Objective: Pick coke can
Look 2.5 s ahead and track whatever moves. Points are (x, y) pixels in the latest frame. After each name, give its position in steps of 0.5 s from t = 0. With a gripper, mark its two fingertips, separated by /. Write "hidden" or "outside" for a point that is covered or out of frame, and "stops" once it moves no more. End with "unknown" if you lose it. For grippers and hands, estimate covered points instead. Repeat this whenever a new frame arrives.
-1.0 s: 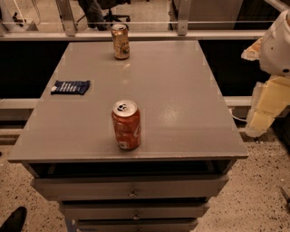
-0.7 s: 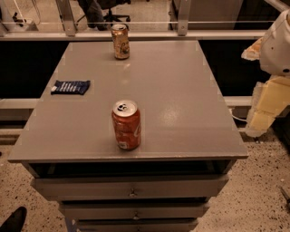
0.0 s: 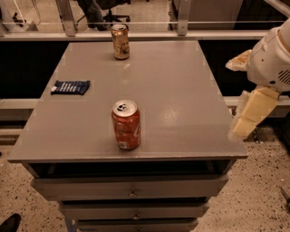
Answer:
white robot gripper with yellow fingers: (227, 66)/(233, 138) (190, 73)/(192, 142) (161, 80)/(158, 148) (134, 88)/(127, 155) (123, 94)/(113, 154) (121, 98)/(109, 152)

